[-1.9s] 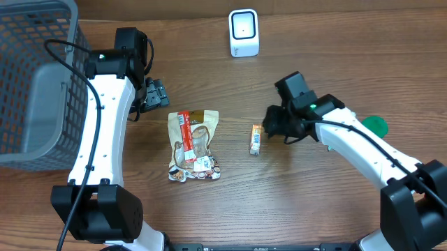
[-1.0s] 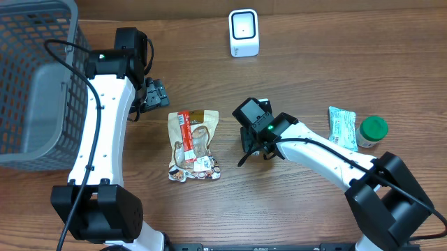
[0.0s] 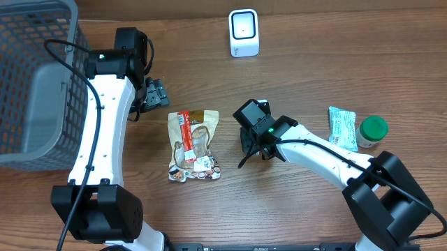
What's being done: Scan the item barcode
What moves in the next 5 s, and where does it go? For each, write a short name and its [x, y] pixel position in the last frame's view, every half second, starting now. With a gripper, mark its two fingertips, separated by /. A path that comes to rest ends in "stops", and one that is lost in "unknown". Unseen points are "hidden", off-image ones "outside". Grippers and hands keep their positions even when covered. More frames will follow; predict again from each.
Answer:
robot's right gripper: [246, 140]/[262, 137] [248, 142]/[262, 140] [252, 141]/[257, 140] [250, 141]/[259, 140] [256, 139]/[258, 139] [266, 133]/[267, 133] [265, 136]/[270, 135] [259, 140]/[280, 136] [278, 111]/[312, 111] [285, 113]/[319, 113] [285, 113]/[319, 113]

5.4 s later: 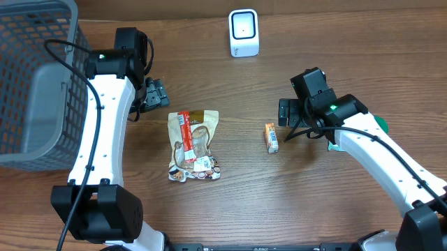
robot's left gripper: [122, 116]/[158, 104] [122, 116]/[158, 104] [117, 114]/[153, 104] [123, 105]/[158, 94] [169, 106]/[169, 106] [163, 109]/[171, 106] [152, 111]/[168, 105] [143, 113]/[171, 102] [124, 118]/[151, 102] [132, 122]/[160, 107] [135, 124]/[162, 109]
robot's right gripper: [285, 113]/[319, 113] [285, 113]/[319, 113] [285, 113]/[319, 113] [285, 113]/[319, 113] [285, 113]/[319, 113] [282, 107]/[316, 108] [277, 104]/[299, 104] [216, 131]/[230, 126] [183, 150]/[195, 144] stops

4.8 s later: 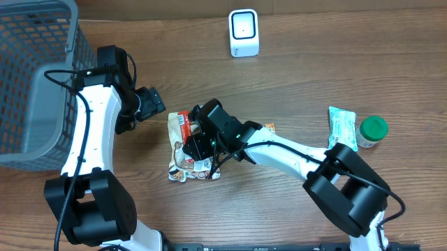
red stick sachet: [186, 137] [187, 137] [188, 137] [190, 136] [199, 133] [219, 126] [233, 106] [237, 72] [242, 21] [250, 9] [247, 11]
robot's left gripper: [134, 125]/[161, 110] [135, 124]/[162, 109] [135, 124]/[163, 109] [136, 124]/[163, 110] [128, 120]/[156, 103] [122, 114]/[152, 100] stops
robot's right gripper: [184, 150]/[195, 145] [185, 150]/[195, 146] [187, 151]/[194, 148] [191, 152]/[192, 151] [199, 139]/[199, 139] [229, 138]/[229, 138] [249, 127]/[249, 127] [256, 83]/[256, 83] [270, 46]/[270, 46] [273, 27]/[273, 27] [263, 29]/[263, 29]

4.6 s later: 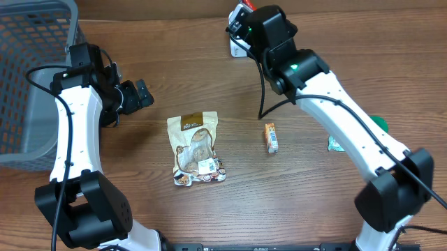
red stick sachet: [252, 8] [246, 12] [245, 15] [261, 14] [260, 17] [262, 17] [263, 17] [261, 24] [257, 33] [259, 33] [260, 36]
robot's right gripper: [271, 28]/[271, 28] [261, 29]/[261, 29] [263, 33]/[263, 33] [276, 33]/[276, 33] [273, 38]/[273, 38] [271, 42]/[271, 42] [274, 30]/[274, 30] [262, 37]/[262, 37] [265, 44]/[265, 44] [267, 37]/[267, 37] [265, 49]/[265, 49]

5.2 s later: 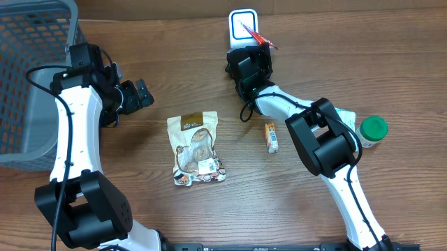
small orange packet: [271, 138] [271, 138] [271, 138] [271, 138] [271, 138] [271, 138] [271, 138] [271, 138] [271, 138] [267, 139] [254, 142]
red stick sachet: [259, 36] [258, 37] [271, 23] [284, 9] [320, 18] [349, 131] [340, 144] [342, 154] [344, 162] stops
robot's right gripper: [265, 49]/[265, 49] [264, 51]/[264, 51] [263, 46]/[263, 46] [275, 21]/[275, 21] [327, 58]/[327, 58] [353, 123]/[353, 123] [343, 136]/[345, 136] [314, 138]/[336, 139] [275, 138]/[289, 139] [250, 146]/[264, 145] [251, 144]/[265, 141]

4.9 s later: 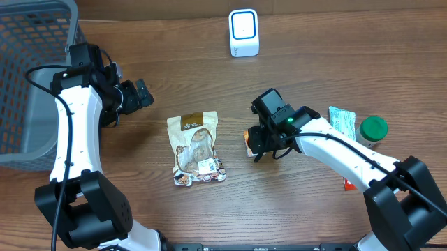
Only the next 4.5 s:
small orange packet: [254, 142] [254, 142] [254, 142] [254, 142] [254, 143] [255, 144] [261, 121] [264, 84] [258, 36] hidden
robot's right gripper: [250, 145]/[264, 142] [255, 141]/[264, 140] [257, 139]/[265, 138] [259, 141]/[265, 141] [259, 142]/[264, 142] [261, 144]/[261, 144] [271, 120]/[271, 120] [276, 77]/[276, 77] [277, 32]/[277, 32] [261, 23]/[261, 23]

